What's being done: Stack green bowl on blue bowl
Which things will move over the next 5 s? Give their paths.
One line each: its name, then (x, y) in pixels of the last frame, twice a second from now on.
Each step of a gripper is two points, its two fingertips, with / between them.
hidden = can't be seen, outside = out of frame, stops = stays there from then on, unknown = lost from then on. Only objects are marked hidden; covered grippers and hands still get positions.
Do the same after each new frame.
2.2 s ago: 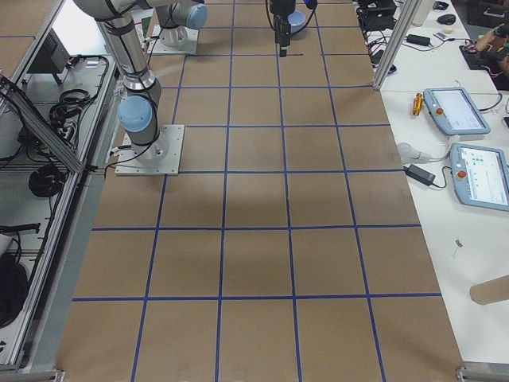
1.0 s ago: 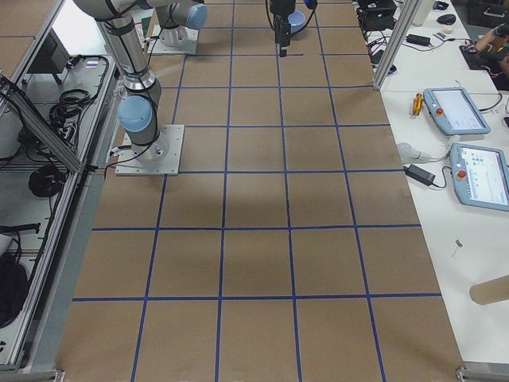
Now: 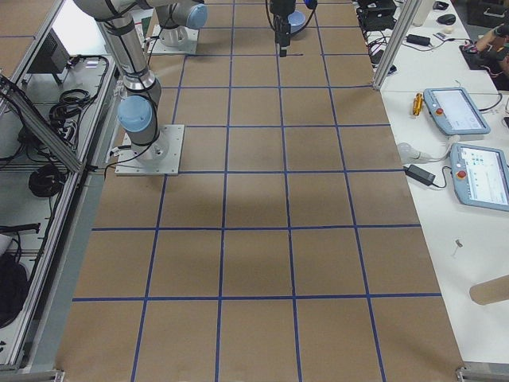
green bowl: hidden hidden hidden hidden hidden (295, 2) (295, 6) (295, 10) (295, 14) stops
robot's left gripper: outside outside outside outside outside outside (275, 5)/(274, 5) (274, 7)/(273, 7) (278, 7)/(269, 7) outside/(265, 2) outside

